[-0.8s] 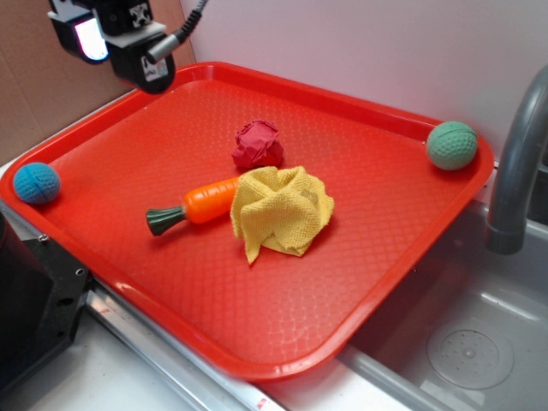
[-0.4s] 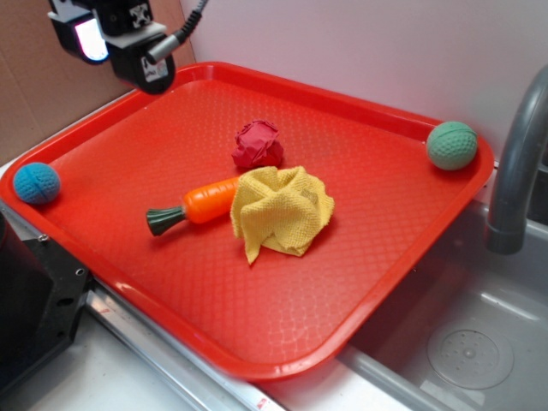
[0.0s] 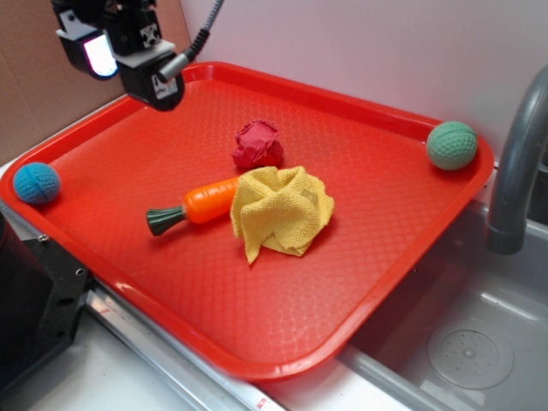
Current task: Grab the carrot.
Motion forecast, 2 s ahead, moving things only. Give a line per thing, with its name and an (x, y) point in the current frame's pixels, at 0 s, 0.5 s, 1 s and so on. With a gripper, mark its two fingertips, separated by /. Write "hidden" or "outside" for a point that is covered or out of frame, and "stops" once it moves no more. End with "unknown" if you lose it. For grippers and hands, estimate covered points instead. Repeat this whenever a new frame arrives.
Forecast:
black robot gripper: (103, 76)/(164, 107) (117, 112)/(178, 141) (146, 151)/(201, 180) (183, 189)/(229, 221) (193, 199)/(237, 233)

